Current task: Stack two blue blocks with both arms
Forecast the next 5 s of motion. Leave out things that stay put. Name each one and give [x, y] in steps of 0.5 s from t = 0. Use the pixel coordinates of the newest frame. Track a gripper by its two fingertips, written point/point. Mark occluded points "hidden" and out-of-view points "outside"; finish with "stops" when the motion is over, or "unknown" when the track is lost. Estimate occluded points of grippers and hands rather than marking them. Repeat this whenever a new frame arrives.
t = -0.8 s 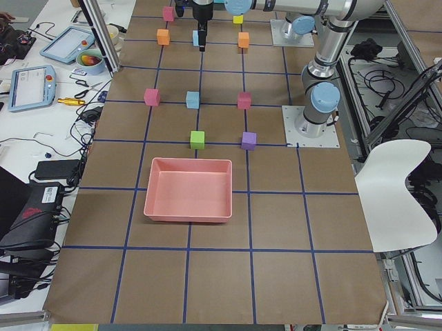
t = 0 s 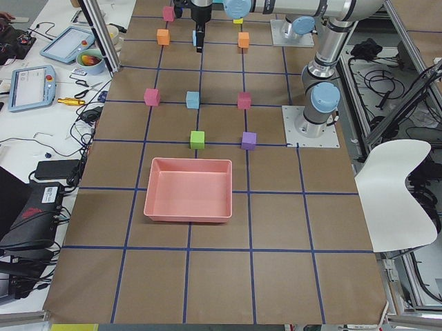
light blue block: [193, 100] [193, 100] [193, 100] [193, 100] [193, 100] [193, 100] [193, 100] [191, 98] [194, 90] [199, 82] [204, 73]
light blue block: [198, 38] [198, 38] [198, 38] [198, 38] [198, 38] [200, 39] [203, 40] hidden hidden hidden [240, 68]
left gripper: [200, 52]/[200, 46] [194, 63]/[194, 56] [188, 73]/[188, 67] [188, 85]/[188, 78] [187, 97]/[187, 89] [188, 104]/[188, 95] [190, 104]/[190, 96] [189, 101]/[189, 94] [192, 94]/[192, 87] [197, 85]/[197, 78] [202, 76]/[202, 69]
right gripper: outside outside outside outside [196, 40]/[196, 33] [198, 41]/[198, 34] [202, 43]/[201, 37] [220, 53]/[220, 47] outside outside outside

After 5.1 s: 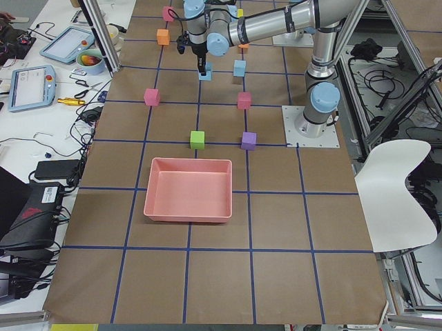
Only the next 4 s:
light blue block: [205, 72] [234, 57] [238, 56] [239, 57] stops
left gripper: [203, 75]/[203, 68] [232, 60]/[232, 54] [236, 59]/[236, 53] [237, 60]/[237, 53] [236, 59]/[236, 52] [232, 55]/[232, 49] [227, 51]/[227, 45] [220, 49]/[220, 43] [206, 52]/[206, 46]

